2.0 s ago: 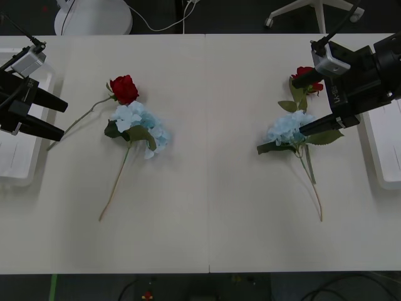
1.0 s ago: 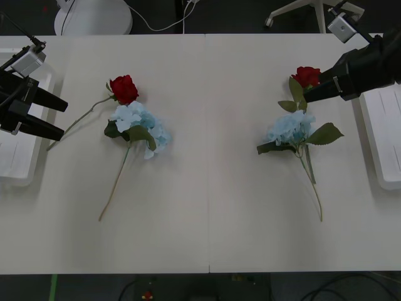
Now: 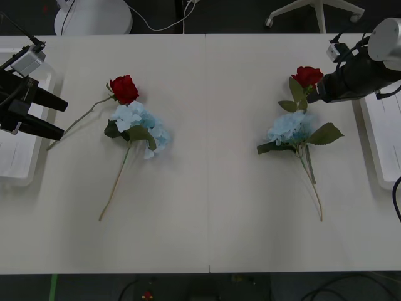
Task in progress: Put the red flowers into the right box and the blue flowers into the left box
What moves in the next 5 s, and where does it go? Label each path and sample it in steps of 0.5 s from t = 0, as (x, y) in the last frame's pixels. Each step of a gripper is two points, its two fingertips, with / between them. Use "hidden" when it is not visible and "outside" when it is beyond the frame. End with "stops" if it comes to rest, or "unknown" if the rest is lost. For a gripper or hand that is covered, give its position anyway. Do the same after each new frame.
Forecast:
red rose with bare stem: (101, 105) (101, 105) (101, 105) (101, 105) (101, 105) (101, 105) (101, 105) (102, 106) (102, 106) (113, 94) (113, 42)
robot's left gripper: (61, 134)/(65, 109) (61, 134)/(65, 109) (66, 117)/(61, 92) (68, 114)/(56, 84) (56, 120)/(30, 104) (90, 112)/(64, 95) (102, 124)/(78, 106) (99, 132)/(75, 115) (87, 130)/(81, 126) (89, 122)/(89, 121) (112, 77)/(112, 77)
robot's right gripper: (311, 98)/(342, 94) (296, 102)/(325, 102) (298, 110)/(327, 111) (295, 117)/(325, 118) (298, 120)/(320, 121) (305, 122)/(307, 122) (305, 122)/(306, 122) (319, 119)/(320, 119) (306, 112)/(334, 108) (296, 118)/(326, 118) (295, 124)/(325, 125)

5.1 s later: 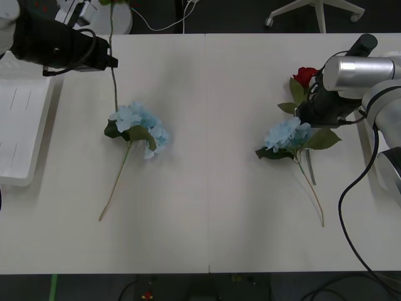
red rose with bare stem: (113, 30) (131, 32) (155, 46) (169, 59) (180, 65) stops
red rose with leaves: (304, 114) (304, 114) (305, 115) (310, 116) (318, 120) (313, 121) stops
robot's left gripper: (116, 64)/(115, 64) (141, 48)/(141, 48) (162, 70)/(162, 71) (186, 92)/(186, 92) (191, 99)/(191, 99) stops
robot's right gripper: (294, 124)/(324, 125) (298, 126)/(321, 127) (310, 128)/(310, 128) (310, 129)/(310, 129) (330, 129)/(330, 129) (363, 100)/(363, 100) (333, 94)/(348, 85) (313, 129)/(315, 124) (286, 153)/(284, 151) (255, 170)/(251, 170) (213, 157)/(210, 161)

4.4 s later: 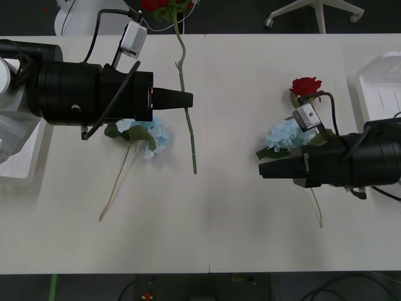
red rose with bare stem: (180, 65) (180, 65) (180, 65) (180, 65) (181, 65) (182, 66) (184, 68) (203, 69) (289, 68) (386, 38) hidden
robot's left gripper: (191, 100)/(191, 100) (191, 100)/(191, 100) (191, 100)/(191, 100) (191, 100)/(191, 100) (191, 100)/(191, 100) (190, 99)/(190, 99) (194, 98)/(187, 100) (195, 98)/(186, 100) (155, 91)/(142, 91) (90, 121)/(72, 114) (71, 147)/(44, 133)
robot's right gripper: (262, 170)/(260, 169) (222, 156)/(218, 160) (181, 155)/(181, 162) (162, 139)/(165, 149) (156, 140)/(159, 148) (154, 144)/(154, 145) (153, 144)/(153, 144) (170, 143)/(170, 144) (280, 129)/(281, 130) outside outside

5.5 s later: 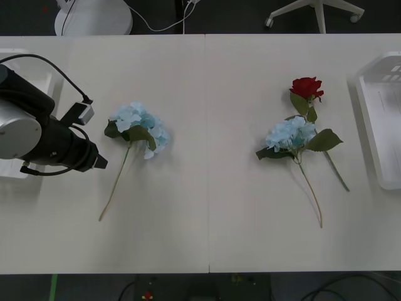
blue hydrangea: (133, 144) (133, 144) (133, 144) (133, 145) (125, 129) (50, 64) hidden hidden hidden (2, 111) (2, 119)
robot's left gripper: (104, 164)/(72, 154) (120, 164)/(90, 154) (131, 169)/(102, 158) (122, 170)/(115, 167) (114, 151)/(114, 151) (50, 97)/(50, 97) outside outside outside outside (23, 92)/outside
robot's right gripper: outside outside outside (332, 110)/(361, 109) (298, 110)/(325, 111) (288, 111)/(313, 113) (284, 111)/(309, 113) (287, 110)/(312, 111) (295, 114)/(312, 115) (304, 114)/(305, 114) (306, 114)/(307, 114)

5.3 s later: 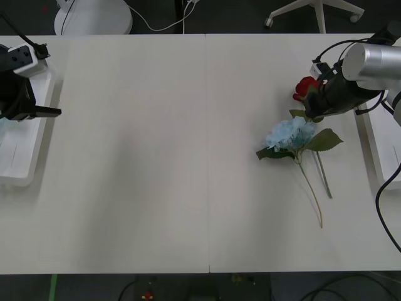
red rose with leaves: (310, 124) (309, 124) (308, 124) (307, 125) (307, 125) (310, 125) hidden hidden (400, 85) (399, 102) (398, 113)
robot's left gripper: (57, 110)/(45, 70) (92, 118)/(83, 81) (115, 134)/(109, 99) (118, 137)/(113, 101) stops
robot's right gripper: (308, 112)/(317, 111) (300, 110)/(326, 104) (296, 117)/(322, 113) (293, 120)/(314, 116) (304, 118)/(305, 118) (307, 119)/(307, 119) (391, 76)/(392, 75) outside outside outside (381, 109)/outside

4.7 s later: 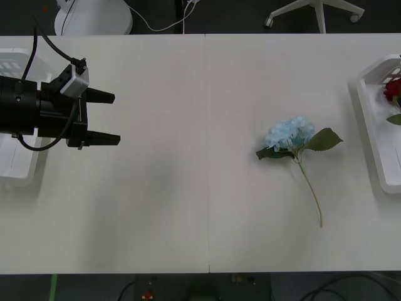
blue hydrangea with spread leaves: (298, 153) (298, 153) (298, 153) (298, 153) (298, 153) (298, 153) (296, 156) (289, 142) (269, 67) (207, 27) (161, 25)
robot's left gripper: (118, 137)/(113, 101) (118, 137)/(113, 101) (118, 137)/(113, 101) (118, 137)/(113, 101) (118, 137)/(113, 101) (118, 137)/(113, 101) (118, 137)/(113, 101) (118, 137)/(113, 101) (118, 138)/(114, 101) (121, 136)/(118, 100) (133, 107)/(130, 96)
robot's right gripper: outside (366, 98)/(397, 88) (309, 104)/(340, 100) (287, 148)/(319, 141) (285, 167)/(316, 156) (277, 168)/(305, 160) (292, 165)/(293, 165) (284, 156)/(285, 155) (263, 78)/(263, 78) (194, 1)/(194, 1) (122, 7)/(123, 7)

